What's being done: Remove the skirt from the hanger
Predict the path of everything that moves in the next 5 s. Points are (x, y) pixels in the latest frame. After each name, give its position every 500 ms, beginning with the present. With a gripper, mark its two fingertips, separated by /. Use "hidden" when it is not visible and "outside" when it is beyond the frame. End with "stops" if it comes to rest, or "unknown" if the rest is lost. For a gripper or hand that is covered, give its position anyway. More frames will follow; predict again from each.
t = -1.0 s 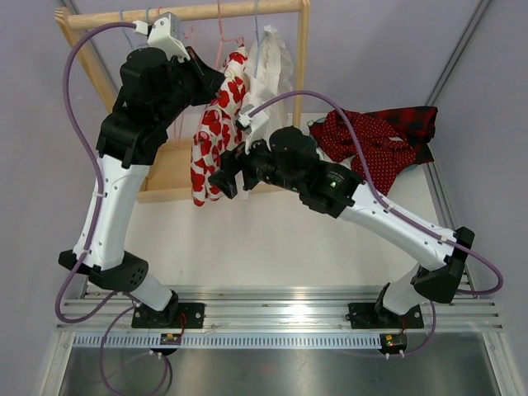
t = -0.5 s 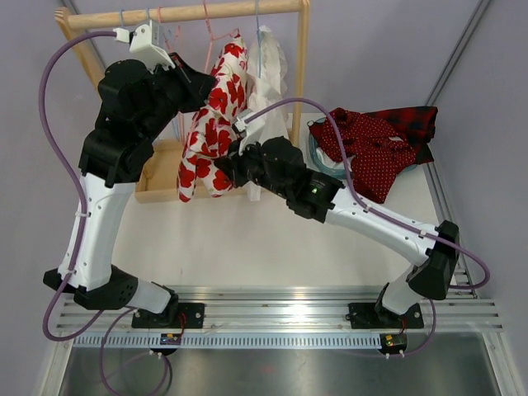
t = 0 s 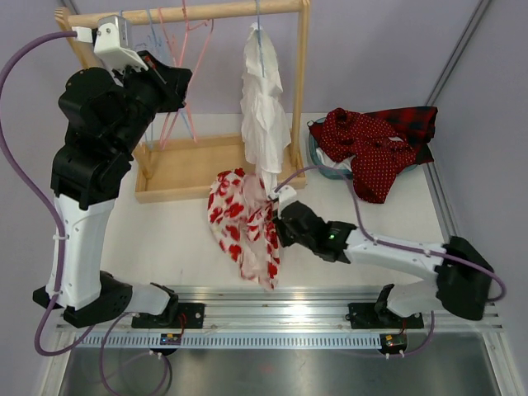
white skirt with red flowers: (245, 224) (327, 172) (358, 119) (349, 115) (342, 129) stops
white ruffled skirt: (265, 109) (264, 111) (265, 108) (267, 105) (267, 105) (268, 105) (268, 105) (269, 103) (260, 82) (261, 109) (252, 116)
pink wire hanger: (184, 76) (194, 93) (198, 97) (197, 78) (196, 72) (204, 75) (211, 73) (208, 73) (202, 76) stops
blue wire hanger: (262, 70) (261, 68) (260, 65) (259, 62) (259, 62) (259, 61) (259, 62) (259, 61) (264, 60) (251, 73) (248, 76)
robot's left gripper: (189, 70)/(189, 70) (203, 105)/(204, 105) (202, 111)/(203, 111) (210, 77)/(210, 77) (188, 69)/(191, 67) (183, 72)/(204, 64) (242, 56)/(264, 52) (266, 62)/(285, 60) (279, 64)/(279, 64) (253, 51)/(253, 51) (254, 62)/(254, 62)
robot's right gripper: (276, 229)/(276, 229) (359, 107)/(359, 107) (423, 24)/(423, 24) (363, 146)/(387, 160) (355, 162)/(378, 176) (357, 167)/(380, 181) (359, 173)/(382, 186) (357, 180)/(381, 192) (355, 179)/(378, 190) (302, 153)/(326, 149) (226, 158)/(248, 148)

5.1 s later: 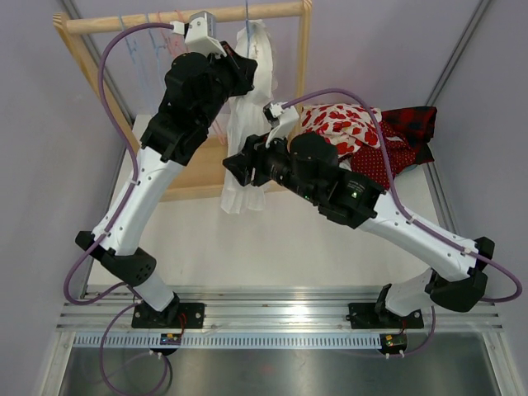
white ruffled skirt: (250, 117) (254, 114) (258, 125) (265, 146) (304, 156) (384, 149) (389, 129) (393, 135) stops
blue wire hanger: (248, 76) (244, 74) (231, 84) (233, 119) (207, 181) (213, 182) (232, 141) (240, 87) (254, 69) (258, 70) (260, 70)
robot's left gripper: (255, 62)/(255, 62) (250, 64)/(250, 64) (237, 64)/(237, 64) (242, 106)/(242, 106) (210, 176)/(210, 176) (217, 177)/(218, 177) (237, 132)/(238, 132) (247, 70)/(248, 70) (258, 59)/(259, 59) (230, 88)/(264, 87) (176, 187)/(208, 187)
robot's right gripper: (225, 160)/(239, 153) (235, 175)/(235, 175) (248, 246)/(248, 246) (258, 194)/(258, 194) (343, 95)/(343, 95) (440, 2)/(440, 2) (380, 41)/(380, 41) (337, 145)/(356, 158) (336, 151)/(355, 160) (338, 151)/(356, 156) (345, 188)/(355, 199)

